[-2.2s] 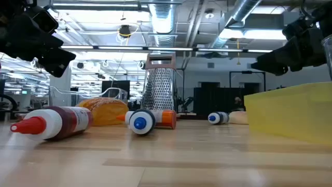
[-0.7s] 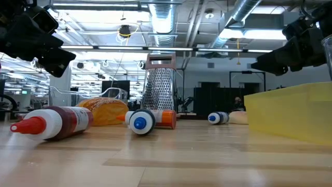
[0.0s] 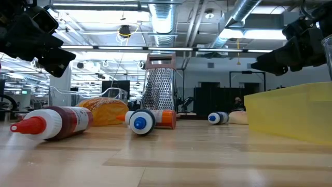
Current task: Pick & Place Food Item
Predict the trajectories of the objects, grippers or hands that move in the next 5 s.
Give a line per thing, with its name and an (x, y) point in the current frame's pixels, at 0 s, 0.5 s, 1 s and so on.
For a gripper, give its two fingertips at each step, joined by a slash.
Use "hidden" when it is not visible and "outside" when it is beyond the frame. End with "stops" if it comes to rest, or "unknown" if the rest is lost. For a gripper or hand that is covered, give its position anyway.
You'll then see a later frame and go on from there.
robot's left gripper: (75, 57)/(63, 46) (75, 57)/(63, 46) (79, 43)/(66, 31) (86, 16)/(75, 1) outside outside outside outside outside stops
robot's right gripper: (256, 62)/(250, 67) (256, 62)/(250, 67) (256, 62)/(250, 67) (255, 57)/(250, 64) (262, 29)/(252, 44) (267, 24)/(253, 39) (236, 58)/(229, 67) (229, 85)/(215, 83) (229, 107)/(211, 102) (221, 111)/(203, 104) (222, 115)/(205, 110)

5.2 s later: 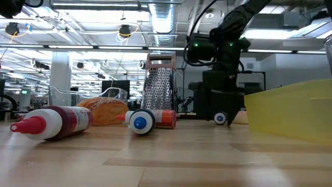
blue food coloring bottle: (220, 118) (219, 116) (217, 115) (221, 60) (272, 14) hidden hidden hidden hidden hidden hidden
robot's right gripper: (227, 125)/(208, 120) (218, 122)/(203, 116) (216, 120)/(209, 118) (207, 57)/(204, 56) outside/(246, 3) outside outside outside outside outside outside

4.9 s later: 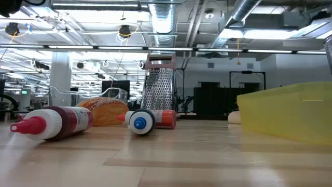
robot's right gripper: outside outside outside outside outside (176, 35)/(162, 28) (134, 85)/(120, 75) (156, 118)/(137, 107) (151, 114)/(133, 104) (150, 115)/(131, 104) (150, 147)/(130, 138)

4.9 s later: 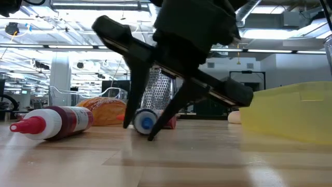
blue food coloring bottle: (145, 122) (139, 122) (142, 87) (146, 53) (149, 18) (201, 3) hidden hidden hidden hidden hidden
robot's right gripper: (151, 141)/(132, 132) (131, 135)/(116, 127) (116, 125)/(114, 124) (100, 50)/(100, 50) outside outside outside outside outside stops

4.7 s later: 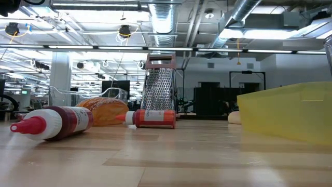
robot's left gripper: outside outside outside outside outside outside outside outside (103, 1)/outside outside outside

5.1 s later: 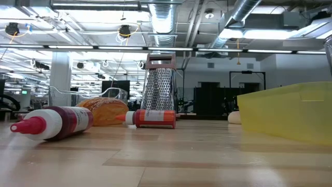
blue food coloring bottle: hidden hidden hidden hidden hidden hidden (89, 22) (165, 32) (184, 60) (182, 85) (178, 85)
robot's left gripper: outside outside outside outside outside outside outside (191, 3)/outside (205, 44)/(208, 36) (196, 50)/(199, 41) (192, 63)/(194, 55)

